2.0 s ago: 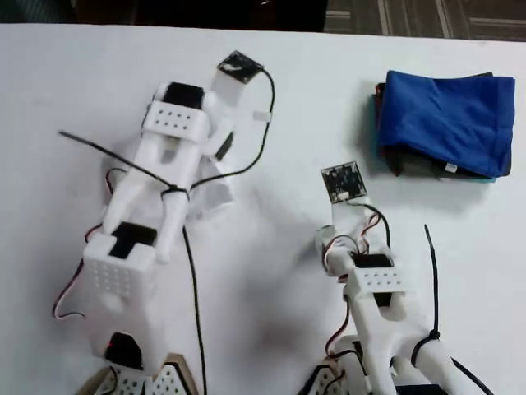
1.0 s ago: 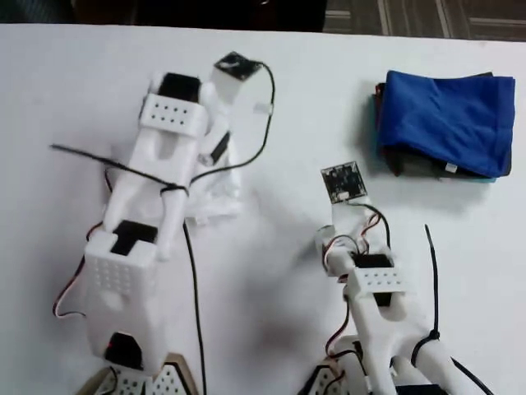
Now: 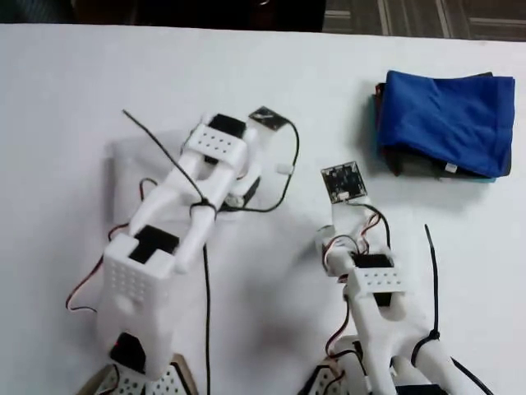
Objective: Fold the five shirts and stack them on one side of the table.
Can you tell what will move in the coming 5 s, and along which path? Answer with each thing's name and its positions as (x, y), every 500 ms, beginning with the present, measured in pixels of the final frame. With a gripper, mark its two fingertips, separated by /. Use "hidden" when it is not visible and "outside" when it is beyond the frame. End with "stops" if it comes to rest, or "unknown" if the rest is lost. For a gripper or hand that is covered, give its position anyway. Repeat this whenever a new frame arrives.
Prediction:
left gripper: (222, 191)/(214, 185) (226, 179)/(218, 175) (133, 176)/(124, 174) (120, 206)/(112, 204) (108, 204)/(100, 202) (113, 185)/(105, 184) (118, 166)/(110, 165) (122, 151)/(113, 151) (122, 153)/(114, 153) (123, 156)/(115, 156) (122, 164)/(113, 164)
right gripper: (343, 229)/(334, 231) (343, 229)/(334, 231) (333, 198)/(325, 201) (239, 136)/(232, 139) (230, 150)/(223, 154) (224, 144)/(216, 148) (218, 137)/(210, 142) (214, 138)/(205, 143) (219, 176)/(211, 181) (226, 206)/(219, 211) (231, 199)/(224, 204)

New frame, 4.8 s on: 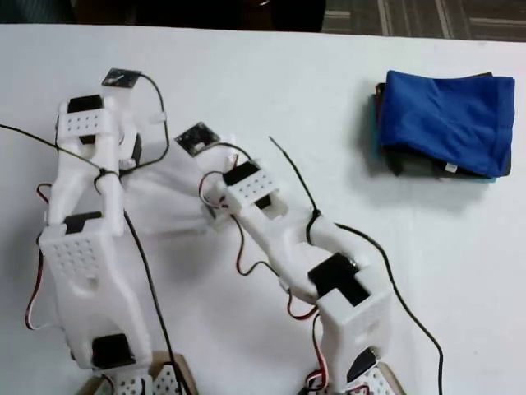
white folded shirt: (174, 183) (175, 183) (176, 183) (176, 182) (178, 182) (178, 182) (178, 182) (177, 183) (199, 174) (287, 136) (390, 107)
left gripper: (123, 158)/(115, 158) (118, 176)/(110, 176) (116, 196)/(107, 197) (119, 218)/(110, 218) (114, 220)/(106, 220) (105, 212)/(97, 213) (100, 210)/(92, 211) (99, 211)/(90, 211) (99, 210)/(90, 211) stops
right gripper: (231, 208)/(224, 213) (231, 180)/(224, 185) (230, 157)/(222, 162) (229, 147)/(221, 151) (236, 139)/(226, 143) (232, 167)/(210, 173) (229, 185)/(194, 190) (220, 189)/(201, 193) (240, 170)/(232, 173) (321, 128)/(314, 130) (410, 111)/(403, 110)

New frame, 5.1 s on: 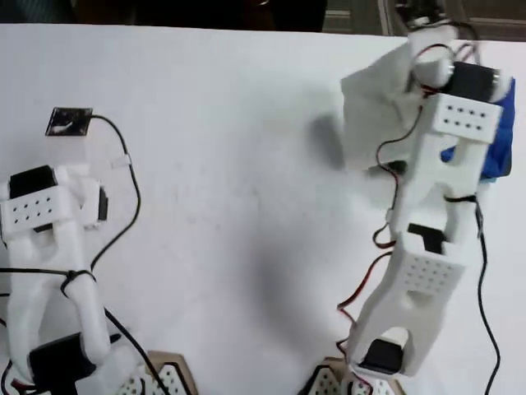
white folded shirt: (403, 105) (431, 102) (446, 99) (453, 104) (456, 107) (454, 109) (439, 118) (432, 120) (438, 116) stops
right gripper: (421, 111)/(413, 109) (469, 117)/(463, 114) (481, 118)/(474, 116) (482, 124)/(476, 121) (486, 118)/(479, 115) (464, 111)/(453, 111) (413, 128)/(393, 132) (441, 120)/(430, 121) (469, 118)/(463, 117) (481, 115)/(475, 112) (488, 121)/(480, 115)

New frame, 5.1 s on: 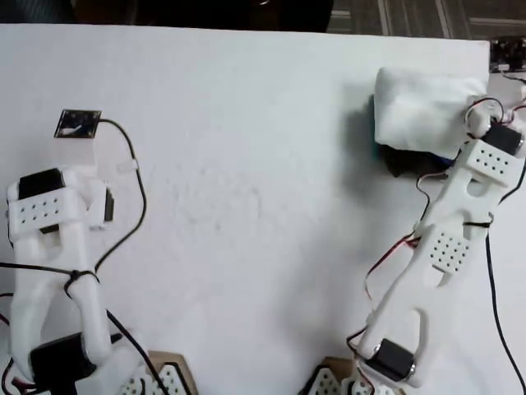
left gripper: (103, 207)/(95, 208) (95, 201)/(87, 201) (103, 221)/(95, 220) (121, 243)/(113, 242) (133, 245)/(125, 245) (137, 244)/(128, 244) (137, 247)/(129, 247) (140, 248)/(131, 248) stops
right gripper: (489, 124)/(481, 117) (486, 105)/(475, 99) (437, 108)/(423, 105) (379, 172)/(359, 173) (352, 231)/(328, 236) (355, 241)/(329, 244) (353, 249)/(340, 251) (359, 252)/(351, 253) (362, 253)/(355, 253) stops

